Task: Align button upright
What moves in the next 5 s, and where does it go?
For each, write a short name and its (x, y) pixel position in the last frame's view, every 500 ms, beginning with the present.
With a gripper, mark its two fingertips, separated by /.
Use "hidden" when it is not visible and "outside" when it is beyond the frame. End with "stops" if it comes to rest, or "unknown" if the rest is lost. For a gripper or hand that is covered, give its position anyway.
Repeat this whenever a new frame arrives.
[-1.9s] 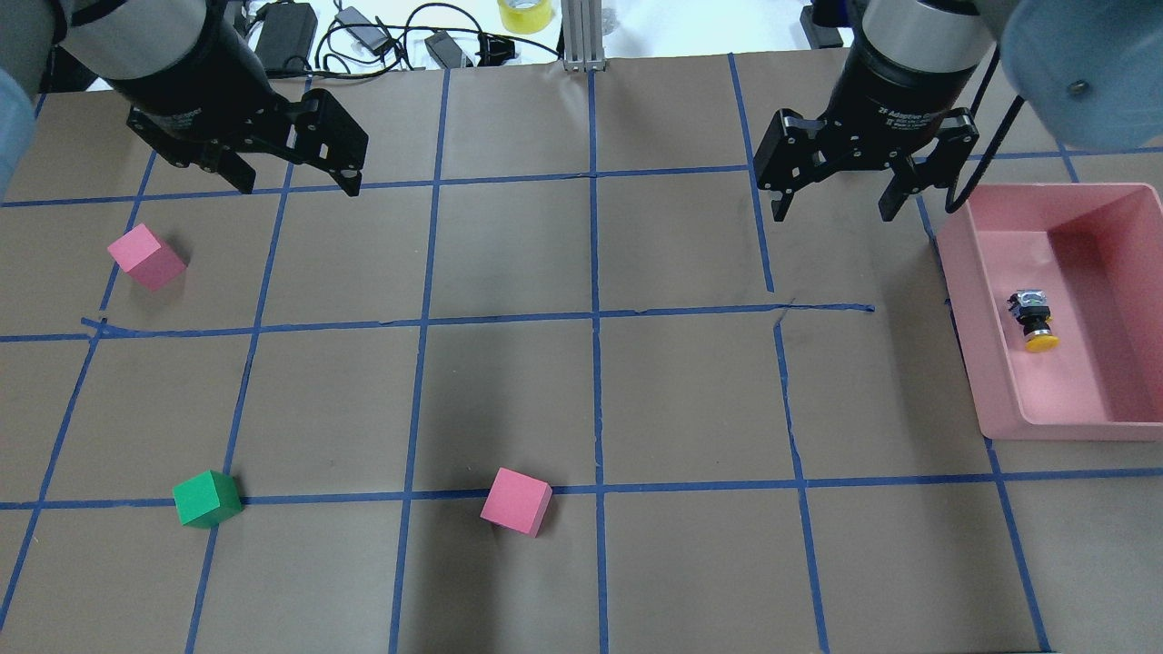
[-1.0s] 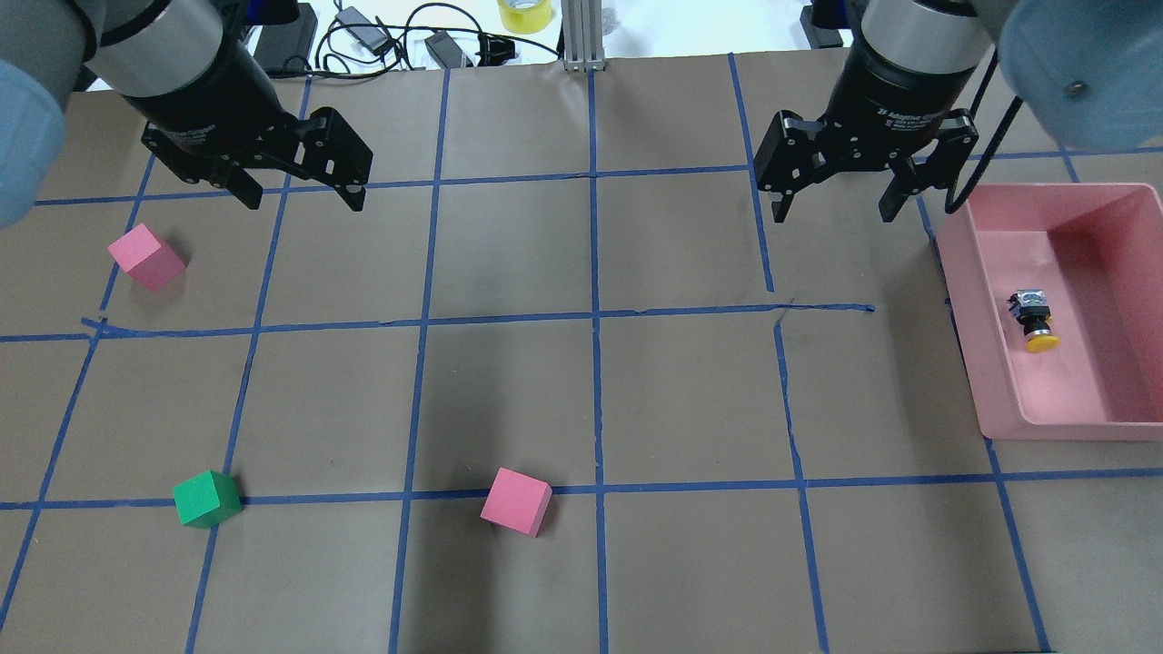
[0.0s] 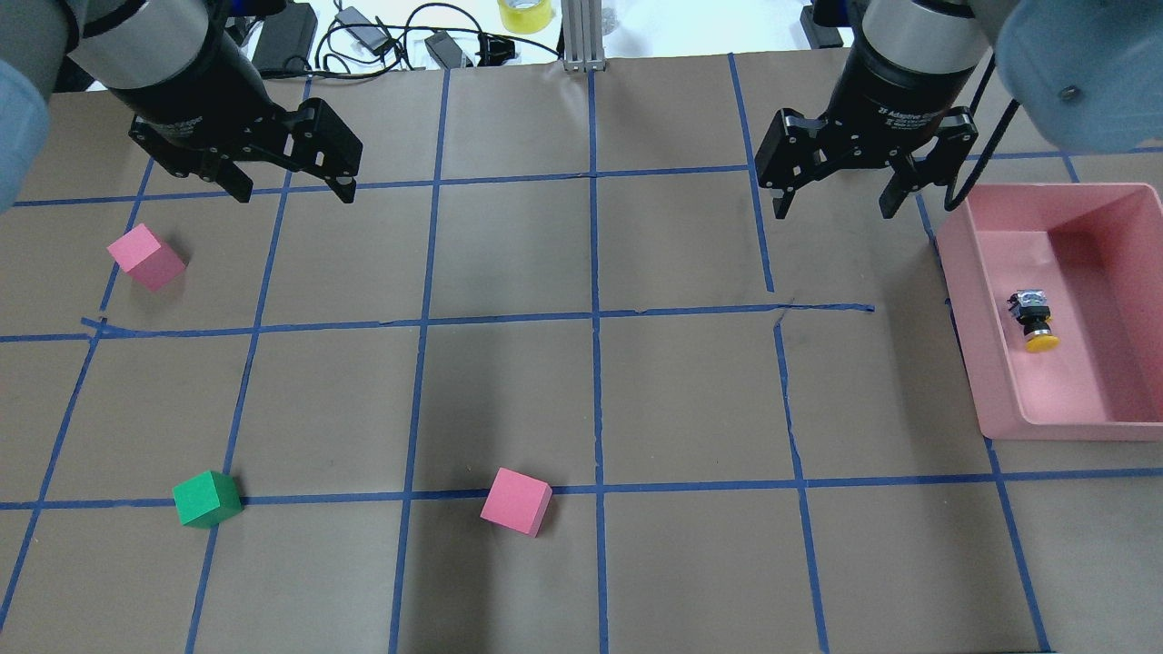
robot's right gripper: (781, 211)/(879, 211) (819, 193)/(917, 194) (899, 186)/(996, 188) (983, 200)/(1078, 204) (1027, 213)/(1118, 219) (1049, 233)/(1138, 240) (1056, 259)/(1137, 267) (1045, 268)/(1122, 277) (1032, 287)/(1105, 297) (1020, 300)/(1090, 311) (1010, 312)/(1078, 324)

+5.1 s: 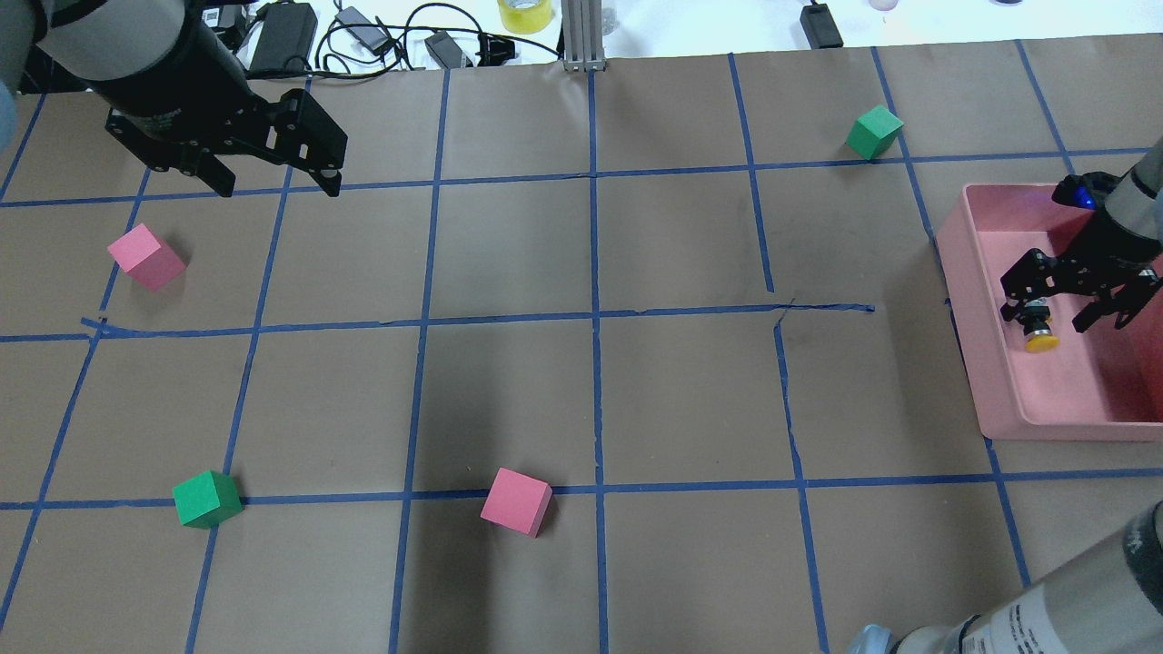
yellow-capped black push button: (1034, 320) (1034, 320) (1034, 320) (1040, 316) (1068, 298) (1092, 279) (1027, 250) (927, 240) (852, 245) (789, 248) (742, 254)
robot's right gripper: (1007, 315)/(1075, 326) (1000, 323)/(1066, 334) (1009, 337)/(1050, 343) (1023, 335)/(1053, 340) (1055, 315)/(1088, 319) (1070, 297)/(1106, 302) (1007, 267)/(1042, 272) (907, 258)/(941, 263) (834, 262)/(867, 268) (773, 266)/(805, 270) (726, 270)/(756, 275)

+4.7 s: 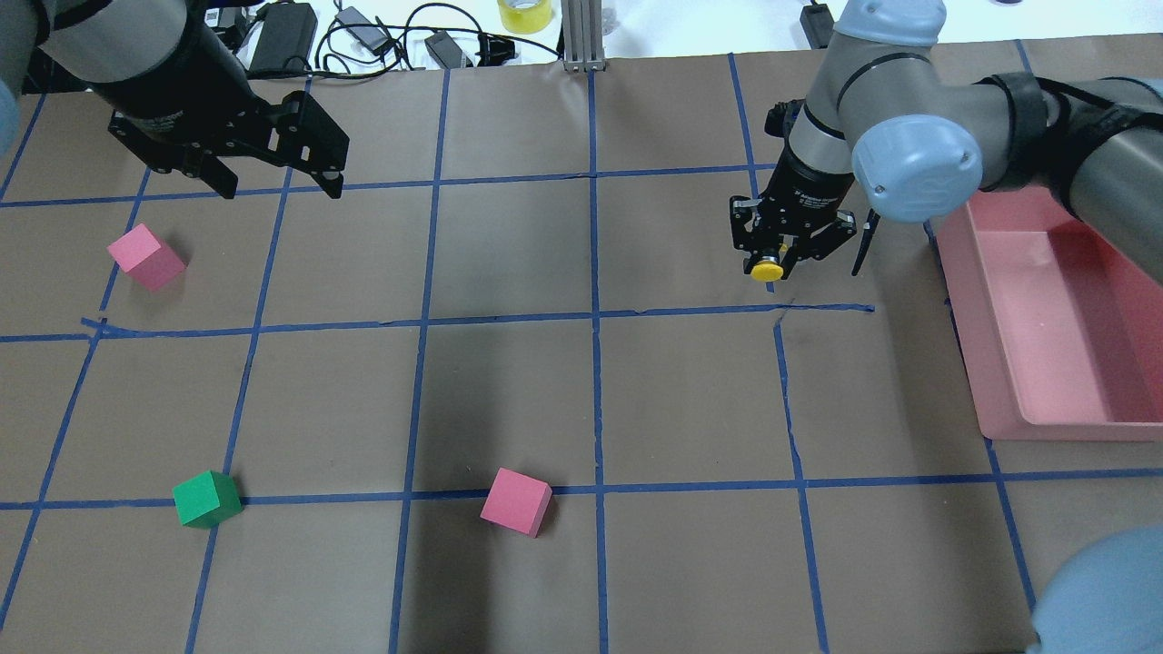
yellow-capped black push button: (765, 251) (724, 256) (683, 254) (643, 246) (605, 243) (578, 250) (571, 256) stops
robot's left gripper: (238, 190)/(335, 188) (238, 190)/(335, 188) (238, 190)/(335, 188) (236, 189)/(333, 188) (235, 190)/(333, 189) (233, 190)/(331, 188) (226, 190)/(323, 187) (223, 195)/(321, 192) (215, 196)/(314, 194) (204, 192)/(305, 191) (207, 181)/(307, 177)
robot's right gripper: (750, 268)/(781, 272) (710, 272)/(740, 277) (666, 273)/(695, 277) (632, 262)/(661, 266) (590, 256)/(618, 260) (563, 266)/(589, 270) (559, 273)/(585, 275) (555, 271)/(590, 272) (546, 260)/(596, 262) (546, 239)/(603, 242) (568, 228)/(631, 231)

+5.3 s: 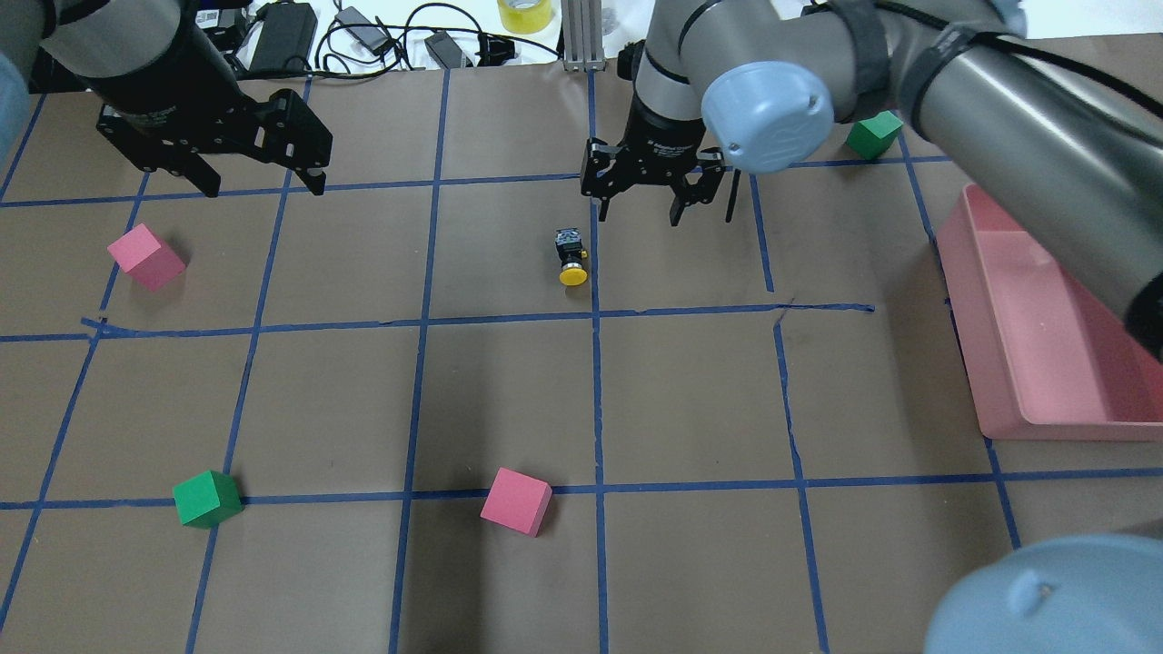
robot's left gripper: (219, 190)/(317, 186) (286, 227)/(374, 219) (394, 248)/(473, 240) (442, 257)/(515, 253) (470, 251)/(537, 247) (497, 254)/(560, 244) (524, 259)/(585, 251) (536, 263)/(595, 255) (547, 267)/(596, 262) (558, 267)/(592, 264) (564, 247)/(591, 245)
robot's right gripper: (603, 215)/(669, 220) (697, 199)/(776, 197) (753, 187)/(842, 178) (765, 177)/(855, 169) (783, 171)/(877, 162) (785, 175)/(881, 167) (781, 176)/(877, 169) stops

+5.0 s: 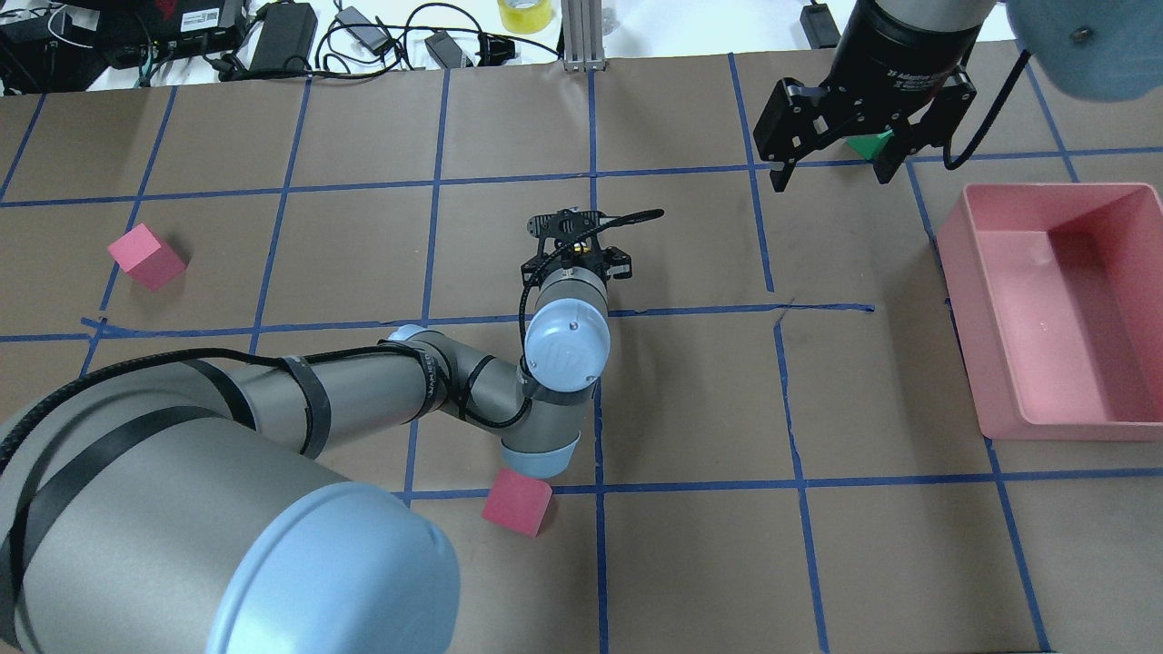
yellow-capped black push button: (576, 243) (580, 225) hidden hidden (587, 275) (595, 294) stops
robot's left gripper: (564, 248)/(591, 246) (563, 234)/(591, 228) (572, 253)/(600, 244) (576, 255)/(601, 239) (580, 289)/(602, 270) (588, 304)/(610, 284) (580, 314)/(612, 284) (554, 297)/(605, 253) (471, 251)/(537, 220) (373, 210)/(457, 198) (324, 173)/(421, 162)

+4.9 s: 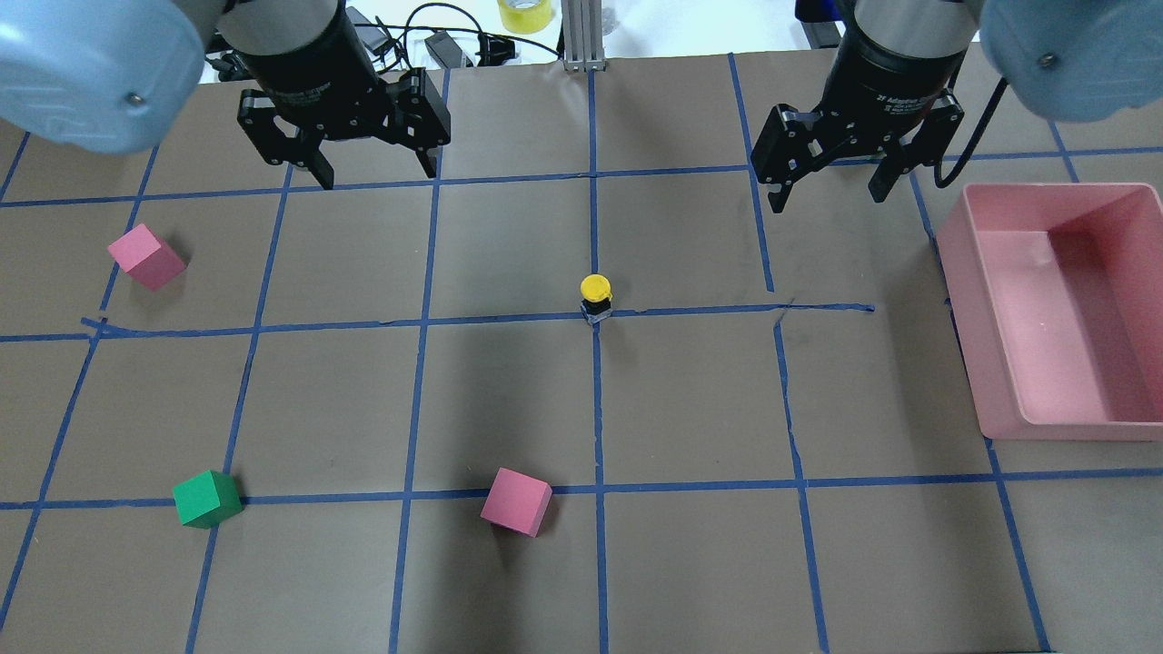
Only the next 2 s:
robot's left gripper: (335, 182)/(428, 170) (309, 169)/(409, 163) (313, 168)/(409, 166) (331, 177)/(421, 176) (316, 195)/(408, 194)

